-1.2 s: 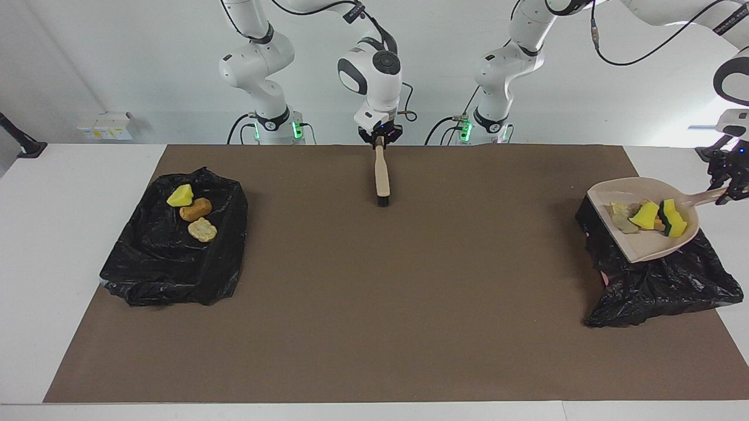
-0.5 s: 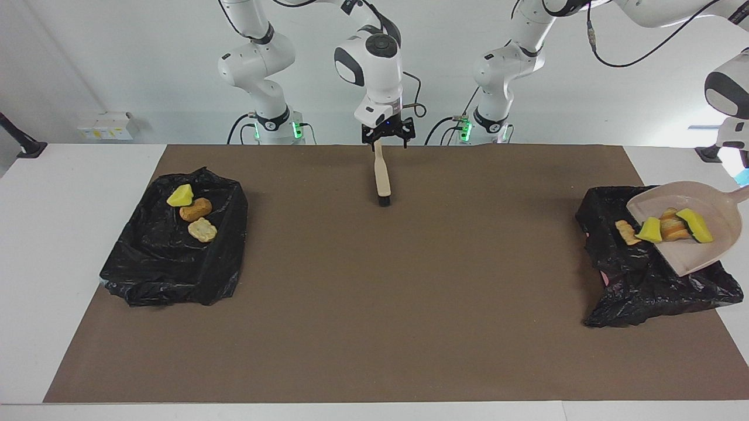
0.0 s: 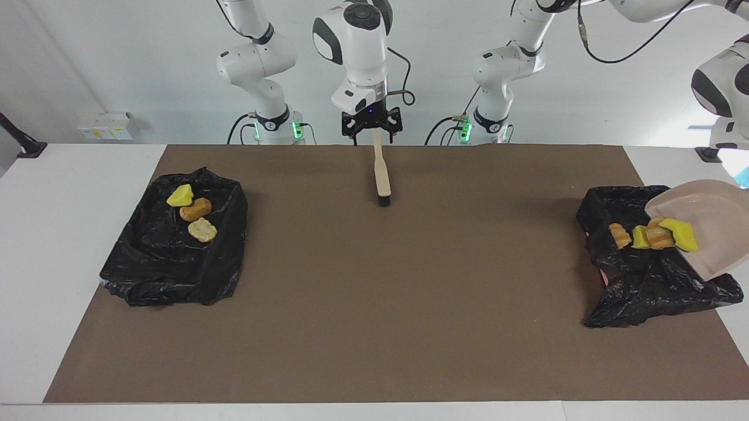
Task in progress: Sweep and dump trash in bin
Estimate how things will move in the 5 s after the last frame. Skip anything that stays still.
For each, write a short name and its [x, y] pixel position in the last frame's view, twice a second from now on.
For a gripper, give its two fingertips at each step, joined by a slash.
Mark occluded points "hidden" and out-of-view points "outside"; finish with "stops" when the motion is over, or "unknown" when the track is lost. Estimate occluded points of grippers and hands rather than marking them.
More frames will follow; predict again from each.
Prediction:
beige dustpan: [706, 227] [715, 216] [712, 205] [687, 209] [598, 222] [507, 231] [444, 239] [421, 263] [402, 271] [391, 268] [391, 268]
robot's left gripper: outside outside outside outside [649, 166]/[661, 174] [539, 175]/[550, 180] [451, 186]/[462, 188] [419, 209]/[429, 210] [394, 223]/[404, 223] [392, 231]/[420, 229] [452, 236]/[486, 233]
robot's right gripper: [357, 144]/[390, 141] [329, 144]/[364, 141] [278, 143]/[316, 142] [211, 149]/[252, 148] [151, 147]/[193, 148] [157, 147]/[200, 147] [157, 141]/[200, 141] [164, 141]/[208, 141] [167, 142]/[210, 141] stops

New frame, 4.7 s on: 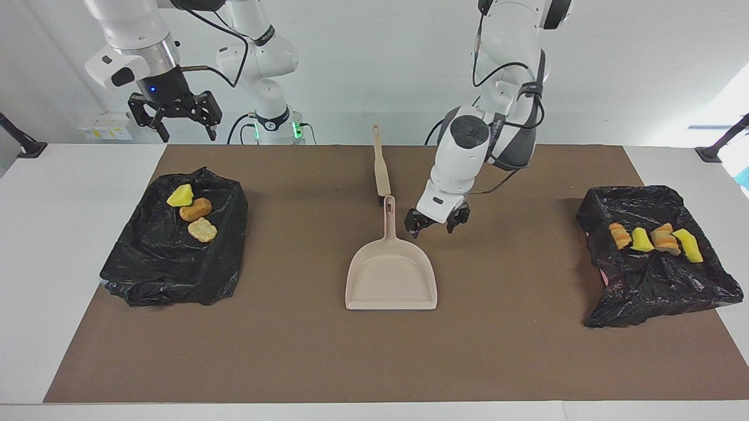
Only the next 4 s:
robot's left gripper: [415, 236]/[447, 231] [487, 233]/[521, 233] [548, 215]/[585, 218] [592, 203]/[627, 204] [585, 179]/[623, 178] [586, 169]/[625, 169] stops

